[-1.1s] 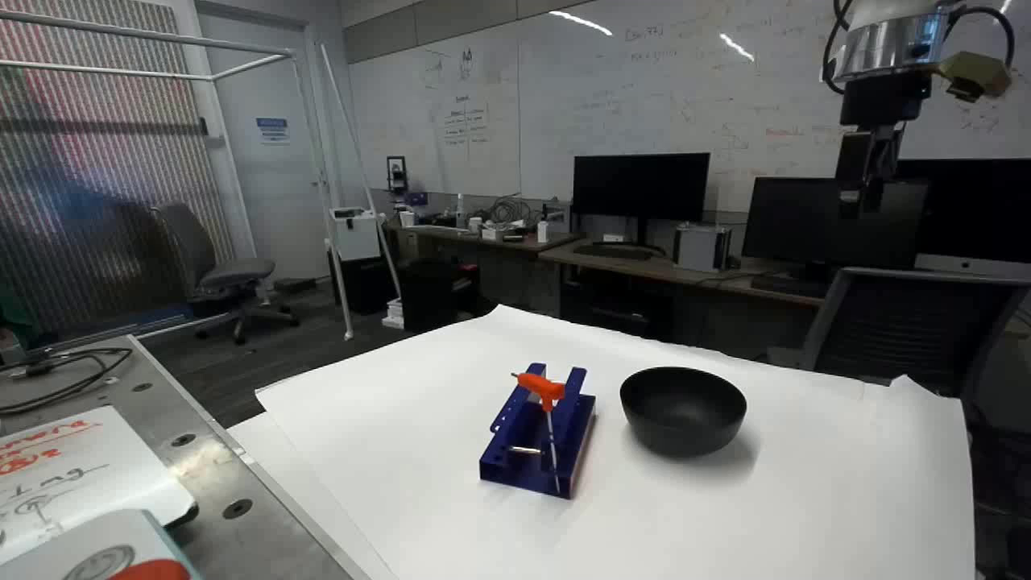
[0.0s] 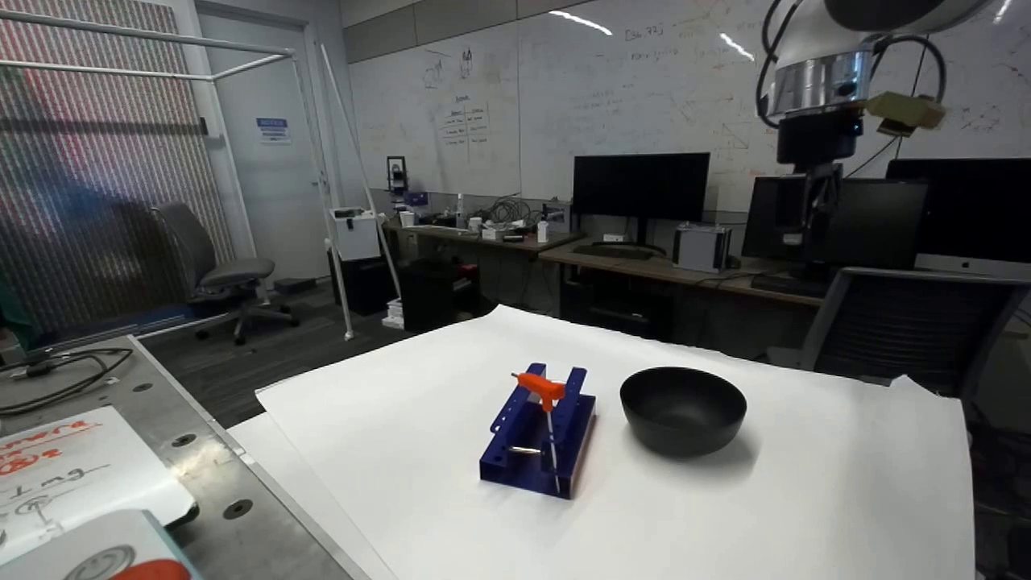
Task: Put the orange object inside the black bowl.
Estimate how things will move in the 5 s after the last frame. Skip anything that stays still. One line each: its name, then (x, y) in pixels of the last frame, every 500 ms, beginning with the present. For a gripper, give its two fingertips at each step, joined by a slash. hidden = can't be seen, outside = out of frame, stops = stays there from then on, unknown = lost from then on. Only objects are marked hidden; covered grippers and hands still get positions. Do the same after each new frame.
orange T-handle hex key: (544, 403) (544, 403) (544, 403) (544, 403) (544, 403) (544, 403) (550, 396) (561, 383) (612, 334) (664, 285) (687, 317)
gripper: (816, 251)/(794, 266) (737, 324)/(725, 357) (662, 377)/(640, 419) (610, 384)/(583, 428) (569, 375)/(538, 421) (558, 375)/(534, 412) (558, 387)/(551, 399) (566, 369)/(560, 380) (607, 285)/(603, 295) (672, 272)/(668, 281) (694, 306)/(691, 316)

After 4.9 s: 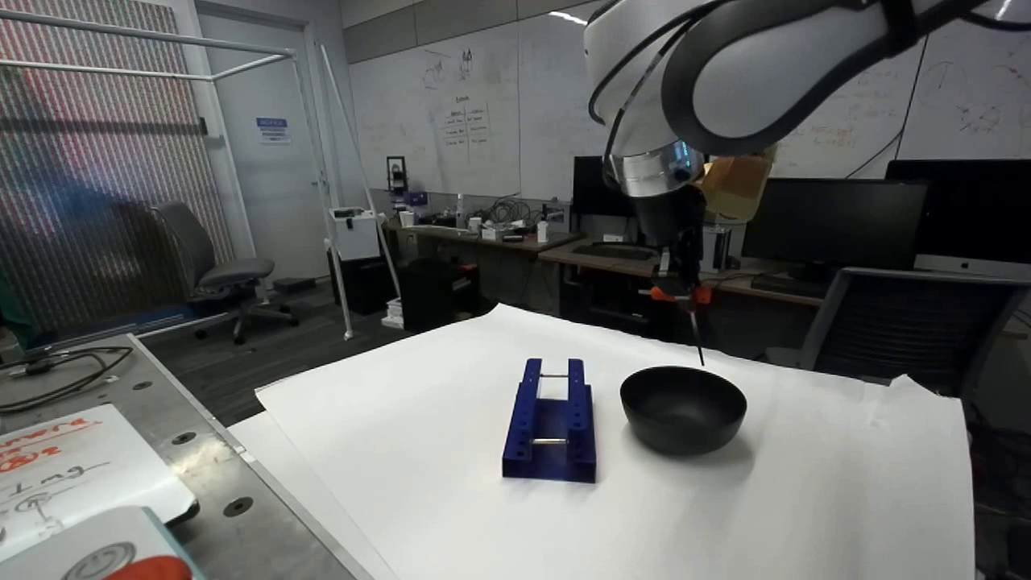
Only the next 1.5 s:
orange T-handle hex key: (686, 306) (687, 348) (668, 374) (639, 390)
gripper: (692, 298)/(688, 308) (697, 334)/(694, 345) (695, 359)/(687, 391) (693, 365)/(682, 409)

